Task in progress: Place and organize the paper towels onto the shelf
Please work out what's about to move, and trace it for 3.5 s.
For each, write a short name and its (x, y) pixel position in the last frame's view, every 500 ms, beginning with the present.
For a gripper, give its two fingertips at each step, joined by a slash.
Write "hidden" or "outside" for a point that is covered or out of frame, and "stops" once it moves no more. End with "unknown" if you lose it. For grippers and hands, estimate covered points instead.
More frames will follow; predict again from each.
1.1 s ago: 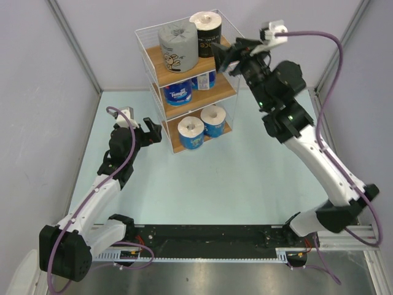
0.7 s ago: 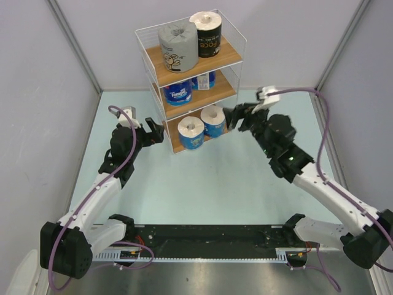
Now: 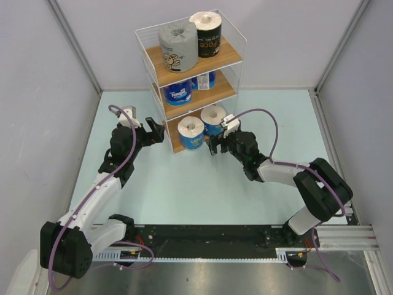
robot's right gripper: (207, 140)/(224, 130) (200, 137)/(216, 126) (198, 139)/(213, 128) (194, 137)/(209, 127) (192, 134)/(207, 124) (190, 135)/(205, 125) (186, 140)/(201, 129) (214, 141)/(233, 130)

